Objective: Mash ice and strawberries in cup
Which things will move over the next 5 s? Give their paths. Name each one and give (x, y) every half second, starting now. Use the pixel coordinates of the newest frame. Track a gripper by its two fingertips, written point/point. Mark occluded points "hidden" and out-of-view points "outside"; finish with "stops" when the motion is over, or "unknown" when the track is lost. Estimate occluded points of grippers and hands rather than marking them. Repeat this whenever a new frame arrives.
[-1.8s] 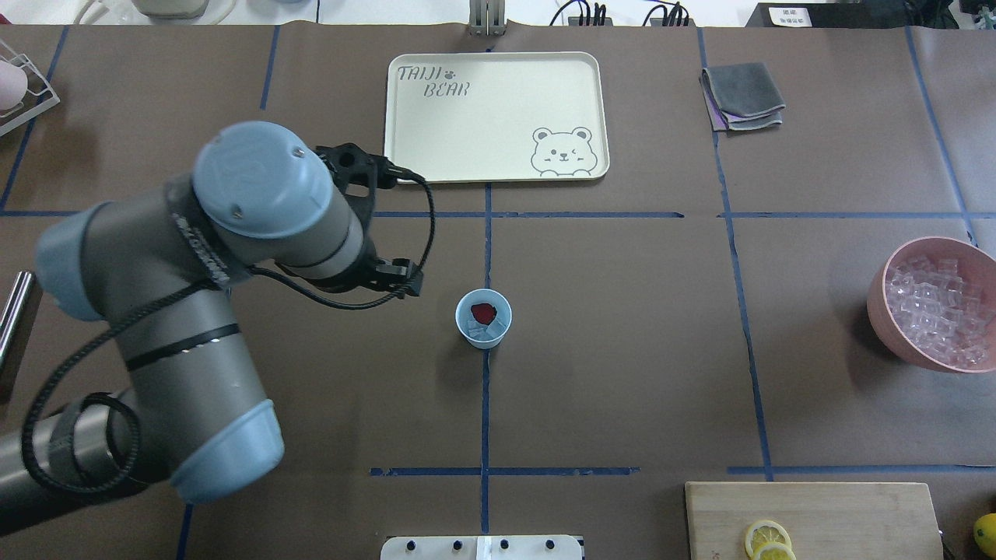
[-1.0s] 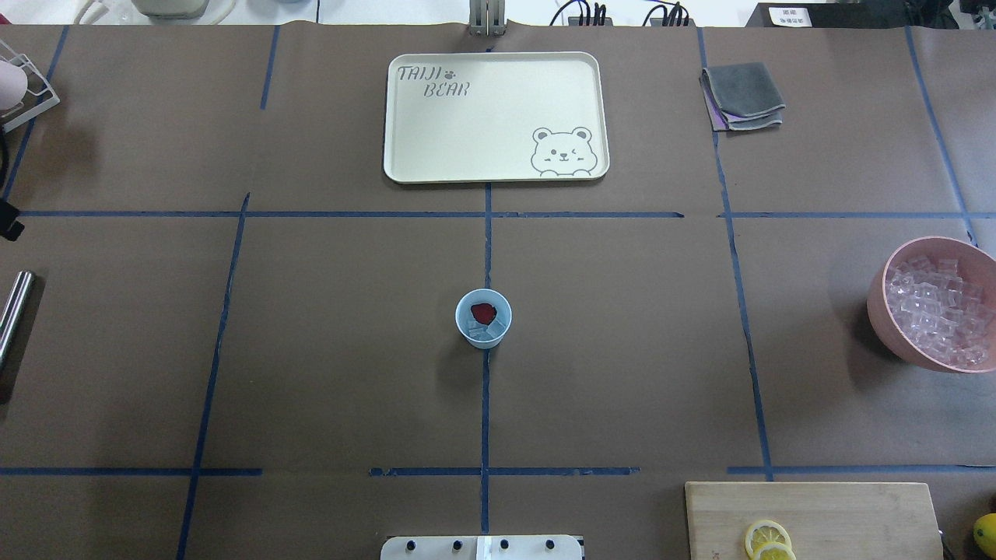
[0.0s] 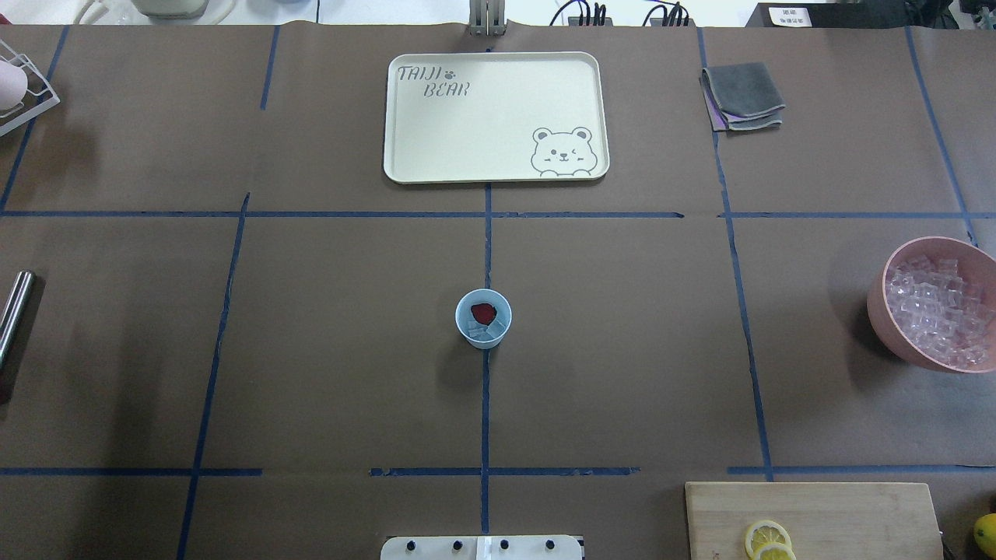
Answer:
steel muddler with black tip: (8, 328) (8, 328) (8, 328) (8, 328) (11, 327) (15, 324) (57, 286) (164, 195) (348, 201) (434, 217) (491, 238)
robot's left gripper: outside outside/(21, 297) outside/(40, 316) outside/(40, 318) outside/(38, 318) (20, 309)/(36, 312) (69, 262)/(83, 267) (182, 169)/(192, 178) (369, 166)/(378, 180) (482, 207)/(491, 227) (502, 215)/(510, 237)

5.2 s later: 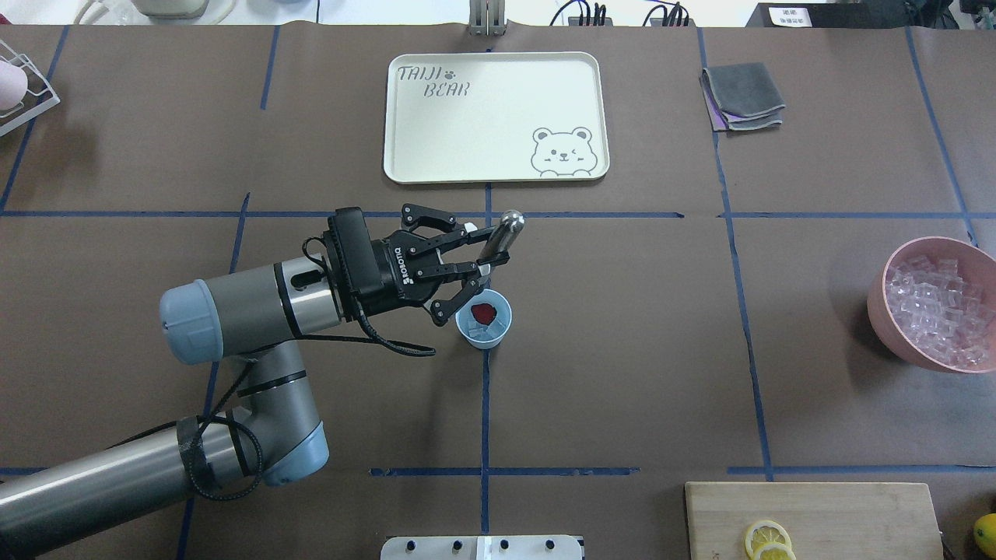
steel muddler with black tip: (495, 255) (499, 281) (500, 303) (500, 302) (502, 277) (492, 243) (467, 232) (374, 245) (212, 246) (77, 238) hidden
robot's left gripper: (504, 232)/(512, 253) (512, 262)/(519, 283) (511, 287)/(518, 307) (509, 293)/(517, 312) (515, 260)/(523, 280) (521, 207)/(532, 227) (487, 204)/(501, 222) (393, 214)/(408, 231) (239, 217)/(255, 231) (74, 220)/(93, 230) outside

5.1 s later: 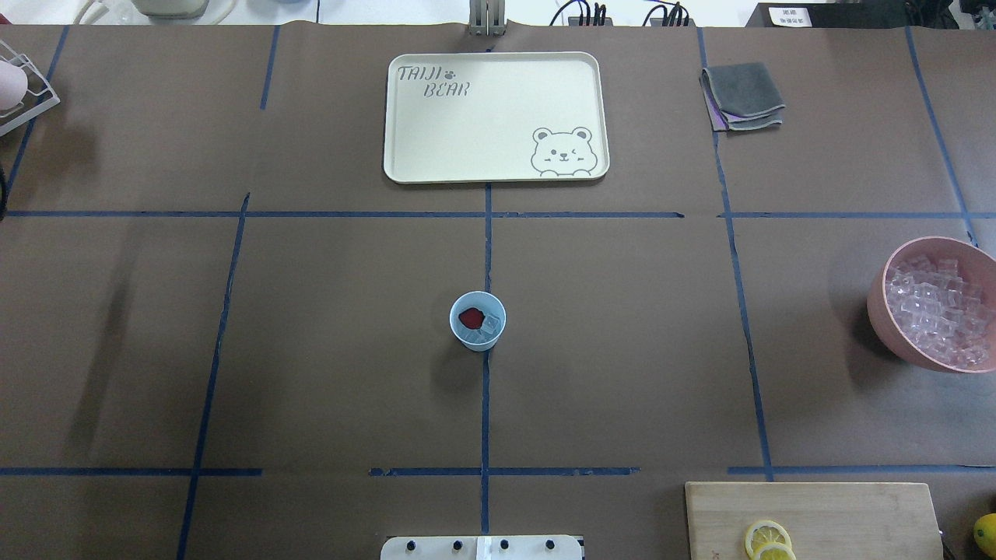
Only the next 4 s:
robot's left gripper: outside outside outside/(10, 279) outside/(42, 291) outside/(2, 282) outside outside outside outside

